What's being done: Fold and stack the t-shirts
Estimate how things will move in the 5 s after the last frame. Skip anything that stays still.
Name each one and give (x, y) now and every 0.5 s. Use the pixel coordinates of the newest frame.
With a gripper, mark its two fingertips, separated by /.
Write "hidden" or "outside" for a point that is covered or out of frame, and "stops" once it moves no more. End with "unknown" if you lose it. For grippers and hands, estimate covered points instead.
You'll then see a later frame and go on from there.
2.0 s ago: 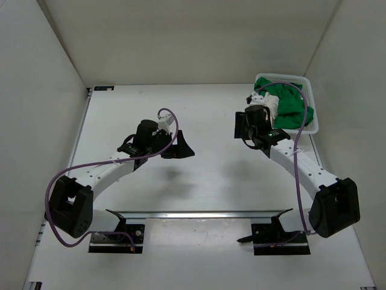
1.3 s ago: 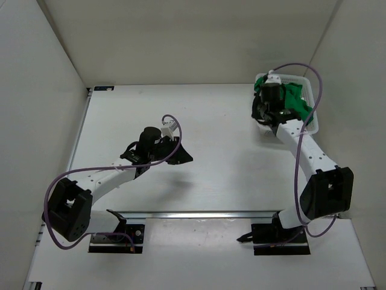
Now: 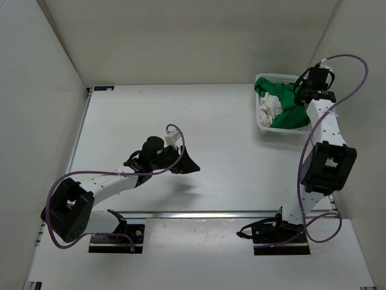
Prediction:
green t-shirt: (286, 105) (262, 120) (238, 135) (217, 148) (217, 148) (217, 148) (217, 148) (217, 148) (216, 147) (192, 121) (188, 120)
robot's left gripper: (194, 167)/(200, 168) (187, 162)/(193, 161) (168, 162)/(172, 159) (159, 157)/(163, 152) (155, 156)/(163, 147) (160, 160)/(167, 152) (165, 153)/(169, 148) (167, 152)/(168, 151) (169, 150)/(169, 150) (141, 89)/(141, 89) (118, 67)/(118, 67)
robot's right gripper: (300, 100)/(301, 101) (254, 22)/(257, 21) (229, 56)/(231, 55) (253, 114)/(259, 117) (209, 133)/(215, 133) (192, 150)/(200, 148) (185, 156)/(194, 153) (189, 153)/(193, 152) (192, 153)/(194, 153) (237, 75)/(239, 75) (269, 52)/(272, 52)

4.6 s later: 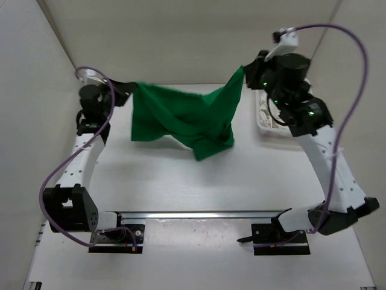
green t-shirt: (188, 116) (187, 121) (186, 104) (189, 86) (198, 120) (198, 121) (198, 121) (197, 121) (193, 123) stops
robot's left gripper: (136, 84)/(136, 84) (119, 69)/(119, 69) (132, 73)/(132, 73) (109, 77)/(112, 74) (117, 149)/(125, 141) (124, 153)/(129, 147) (129, 146)/(130, 143) (129, 142)/(129, 142) (121, 134)/(121, 134) (122, 140)/(122, 140) (121, 136)/(121, 136)
robot's right gripper: (243, 68)/(245, 68) (266, 52)/(268, 52) (239, 54)/(241, 54) (255, 79)/(257, 79) (243, 172)/(247, 173) (237, 171)/(241, 171) (237, 169)/(241, 170) (239, 170)/(245, 171) (246, 164)/(254, 166) (238, 151)/(247, 154) (242, 140)/(243, 141)

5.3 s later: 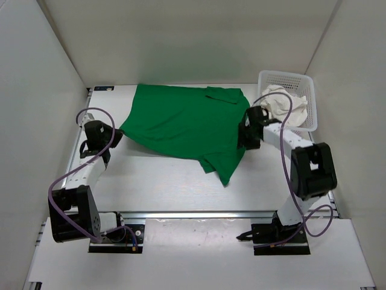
green t-shirt: (189, 124) (190, 125) (191, 127) (195, 126) (196, 127) (197, 127) (197, 127) (197, 127) (197, 127) (195, 129) (178, 105)
robot's left gripper: (122, 131)/(122, 131) (127, 141)/(127, 141) (126, 144)/(126, 144) (124, 141)/(124, 141) (131, 140)/(131, 140) (134, 140)/(134, 140) (134, 140)/(134, 140) (134, 139)/(134, 139) (132, 141)/(132, 141) (123, 117)/(123, 117) (74, 41)/(74, 41)
robot's right gripper: (239, 147)/(247, 148) (240, 153)/(249, 156) (240, 159)/(242, 159) (243, 142)/(249, 144) (243, 172)/(251, 174) (239, 173)/(245, 177) (239, 172)/(244, 175) (244, 174)/(245, 176) (243, 168)/(244, 169) (250, 150)/(252, 150) (273, 45)/(276, 45)

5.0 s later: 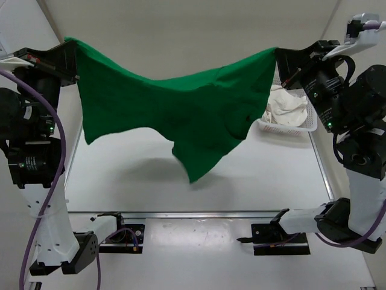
green t-shirt: (178, 106) (181, 96) (184, 68) (182, 98) (182, 134) (182, 139) (182, 133) (182, 129) stops
robot's left gripper: (74, 39)/(74, 39) (114, 79)/(114, 79) (96, 46)/(96, 46) (104, 100)/(104, 100) (118, 162)/(118, 162) (120, 165)/(120, 165) (118, 157)/(118, 157) (116, 153)/(116, 153) (115, 151)/(115, 151) (110, 151)/(115, 143) (124, 168)/(127, 163)
robot's right gripper: (271, 48)/(274, 48) (246, 53)/(247, 53) (265, 22)/(267, 23) (249, 96)/(251, 97) (246, 173)/(247, 174) (246, 167)/(248, 168) (237, 129)/(238, 129) (234, 119)/(236, 119) (231, 115)/(232, 115) (227, 113)/(232, 113) (243, 141)/(246, 142)

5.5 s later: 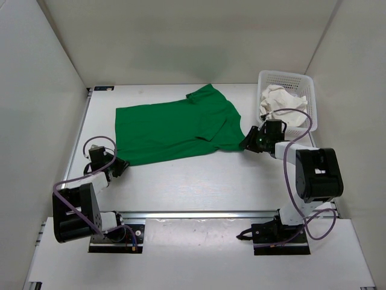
green t-shirt: (180, 129) (180, 129) (180, 128) (185, 133) (189, 139) (189, 141) (189, 141) (189, 141) (189, 141) (189, 141) (188, 144)
robot's left gripper: (127, 165)/(128, 163) (121, 167)/(124, 162) (124, 161)/(124, 161) (122, 162)/(122, 162) (119, 170)/(122, 166) (143, 155)/(147, 153) (158, 163)/(161, 162) (158, 163)/(162, 161) (158, 163)/(161, 161) (160, 163)/(163, 161) (156, 173)/(158, 171)
robot's right gripper: (239, 144)/(243, 146) (241, 148)/(247, 151) (241, 147)/(242, 148) (247, 165)/(248, 166) (249, 178)/(253, 180) (233, 159)/(234, 159) (215, 161)/(220, 162) (214, 159)/(216, 159) (201, 128)/(205, 128) (208, 161)/(210, 161) (206, 174)/(208, 173)

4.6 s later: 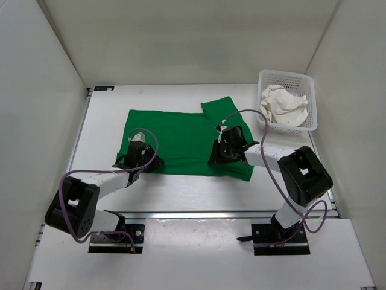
green t-shirt: (189, 141) (187, 145) (184, 153) stops
robot's left gripper: (161, 163)/(163, 162) (156, 175)/(158, 173) (150, 138)/(153, 135) (120, 120)/(124, 116) (117, 127)/(123, 123) (118, 125)/(124, 122) (121, 123)/(123, 122) (123, 124)/(123, 124) (126, 122)/(126, 122) (128, 125)/(128, 125) (128, 126)/(128, 126)
robot's right gripper: (208, 162)/(209, 162) (206, 175)/(208, 175) (202, 154)/(204, 153) (204, 164)/(206, 164) (206, 164)/(208, 164) (205, 165)/(207, 165) (205, 165)/(207, 164) (208, 122)/(212, 122) (218, 101)/(227, 101) (222, 107)/(228, 107) (220, 107)/(221, 107)

